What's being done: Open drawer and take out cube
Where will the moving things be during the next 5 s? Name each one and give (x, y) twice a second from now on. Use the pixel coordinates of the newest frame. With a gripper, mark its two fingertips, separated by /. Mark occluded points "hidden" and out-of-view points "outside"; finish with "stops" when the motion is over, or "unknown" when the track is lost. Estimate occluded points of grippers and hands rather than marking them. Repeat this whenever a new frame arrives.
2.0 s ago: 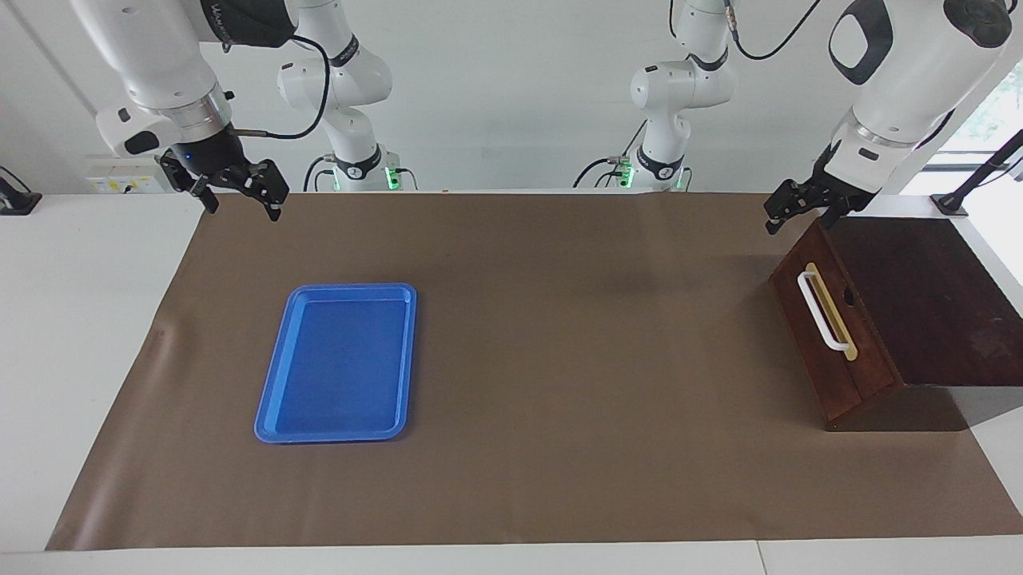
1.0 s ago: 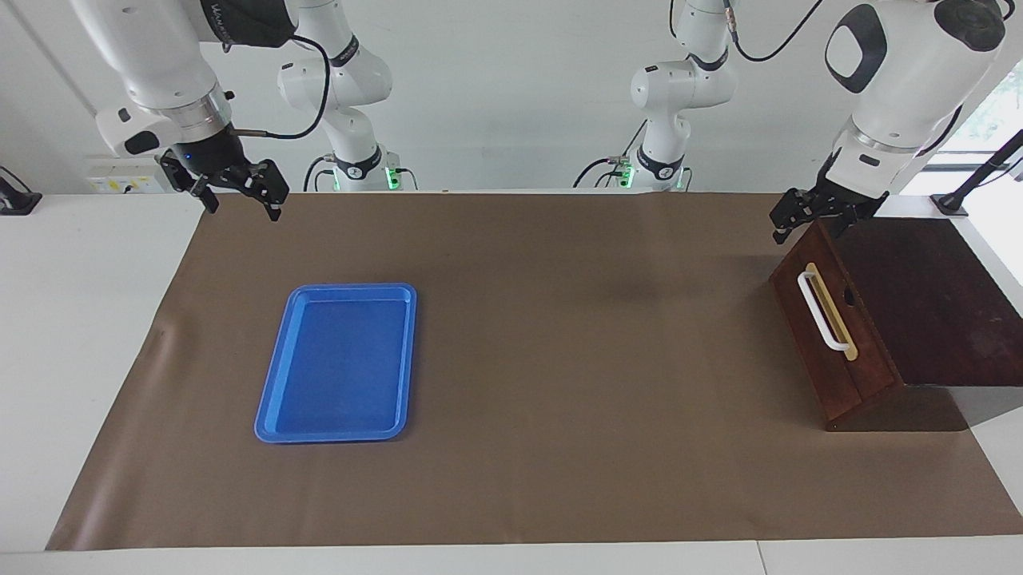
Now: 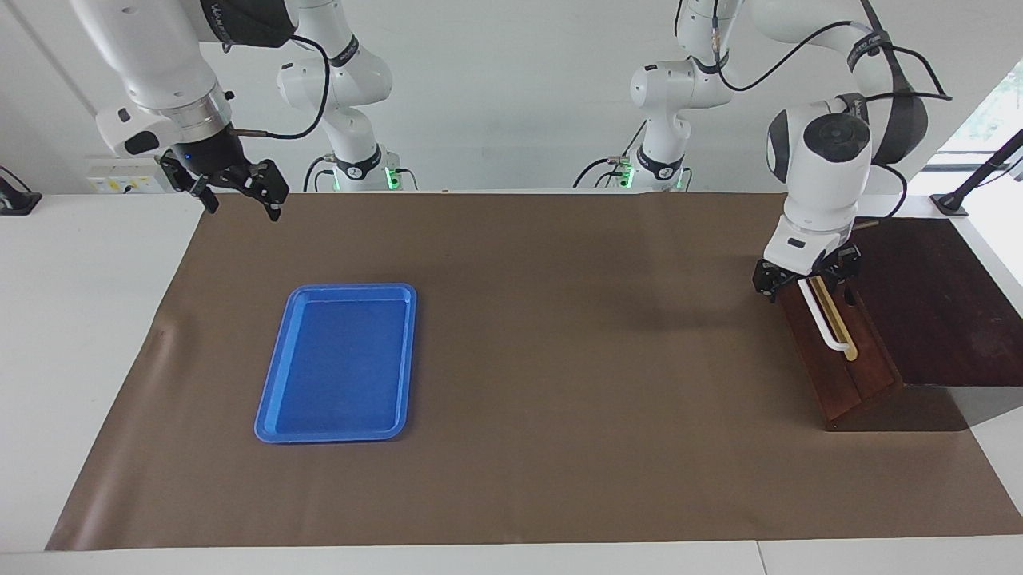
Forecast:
yellow cube: hidden hidden (855, 299) (832, 300) (807, 302) (796, 303) (787, 303) stops
wooden drawer with white handle: (898, 316) (898, 316) (889, 316) (860, 317) (834, 319) (824, 319) (814, 321) stops
robot's left gripper: (771, 311)/(824, 302) (781, 325)/(833, 317) (770, 336)/(820, 329) (724, 339)/(774, 332) (701, 338)/(750, 330) (693, 337)/(741, 329) (680, 336)/(728, 327) (679, 325)/(726, 313) (769, 295)/(801, 268) (853, 299)/(838, 259) (827, 310)/(798, 273)
robot's right gripper: (216, 209)/(274, 216) (216, 209)/(274, 216) (217, 209)/(275, 216) (230, 225)/(285, 230) (252, 282)/(304, 290) (305, 277)/(339, 307) (361, 270)/(379, 309) (388, 263)/(403, 303) (419, 262)/(435, 302) stops

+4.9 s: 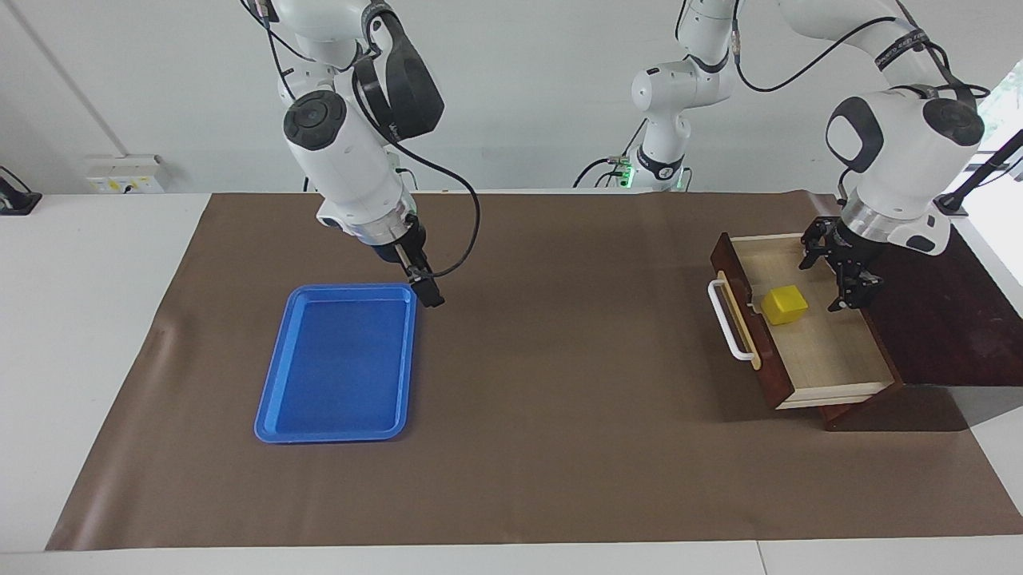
yellow cube: (783, 305) (783, 305) (784, 303) (790, 294) (766, 279) (708, 263) (644, 260) (603, 273) (588, 279) stops
robot's left gripper: (832, 308)/(804, 270) (816, 320)/(787, 284) (804, 323)/(778, 292) (802, 318)/(785, 298) (797, 290)/(781, 267) (698, 278)/(684, 255) (627, 279)/(616, 258) (611, 293)/(600, 272) stops
robot's right gripper: (421, 263)/(437, 302) (420, 265)/(435, 305) (420, 266)/(436, 305) (420, 266)/(435, 305) (423, 265)/(436, 306) (465, 262)/(468, 305) (502, 266)/(504, 309) (514, 267)/(518, 309) (511, 267)/(520, 308) (530, 265)/(542, 305) (542, 264)/(556, 305)

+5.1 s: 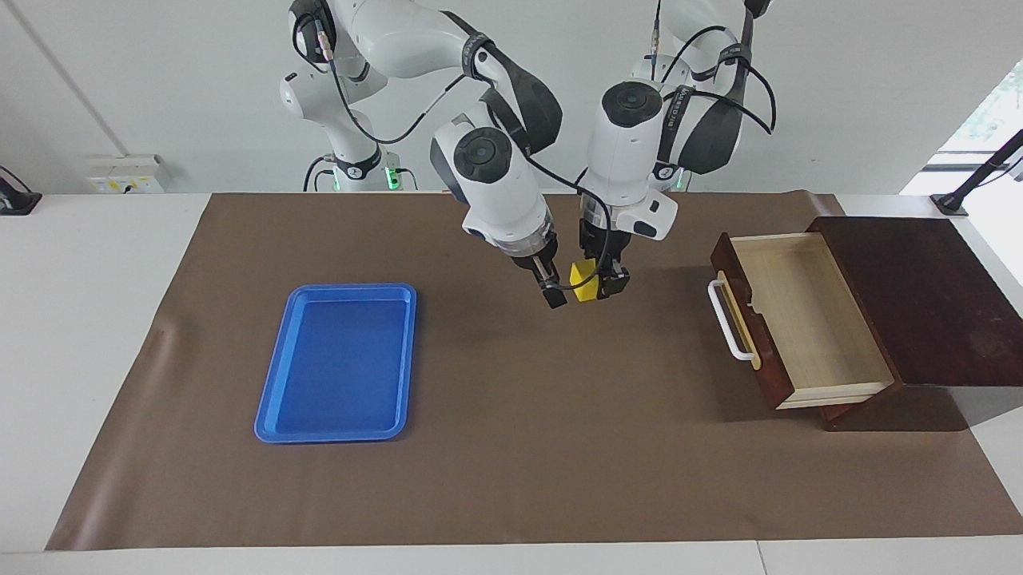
robot's right gripper: (543, 262)/(558, 302) (551, 255)/(565, 295) (556, 255)/(571, 295) (557, 263)/(572, 304) (553, 266)/(565, 310) (554, 264)/(574, 306) (562, 264)/(582, 304) (571, 263)/(591, 303) (581, 267)/(599, 305) (586, 274)/(597, 300) (586, 275)/(597, 300)

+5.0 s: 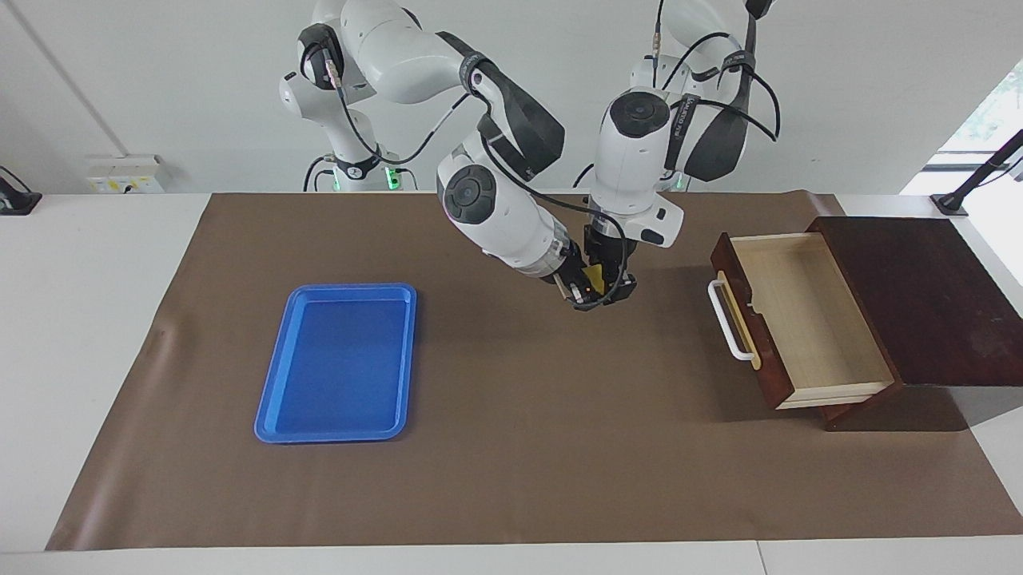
yellow cube: (593, 283) (595, 288) (585, 296) (498, 323) (374, 352) (343, 353) (347, 344) stops
wooden drawer with white handle: (812, 321) (812, 321) (812, 321) (812, 321) (813, 321) (820, 323) (876, 318) (892, 318) stops
robot's left gripper: (608, 302)/(596, 280) (613, 305)/(595, 273) (664, 314)/(639, 277) (714, 322)/(690, 283) (757, 330)/(733, 290) (782, 329)/(760, 289) (827, 325)/(803, 286) (851, 322)/(827, 283) (850, 318)/(831, 278) (812, 261)/(828, 227) (758, 230)/(801, 216)
robot's right gripper: (586, 275)/(597, 300) (586, 277)/(596, 302) (578, 284)/(586, 309) (484, 311)/(488, 339) (360, 340)/(357, 370) (341, 332)/(337, 357) (347, 330)/(344, 353) (349, 331)/(346, 354) (348, 331)/(344, 354) (350, 333)/(345, 355) (347, 332)/(340, 362)

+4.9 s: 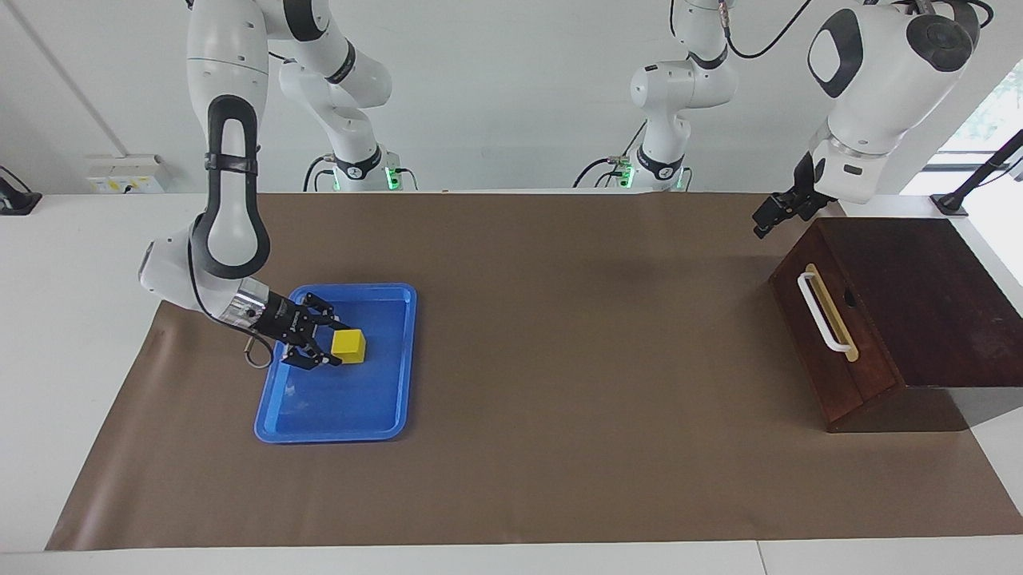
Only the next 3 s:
robot's left gripper: (762, 234)/(803, 217) (759, 214)/(808, 208) (747, 209)/(796, 205) (755, 210)/(803, 204) (756, 216)/(805, 211) stops
robot's right gripper: (348, 332)/(341, 362) (326, 325)/(320, 358) (279, 257)/(291, 293) (269, 198)/(310, 218) (242, 193)/(297, 197) (229, 198)/(285, 197) (223, 199)/(280, 197)

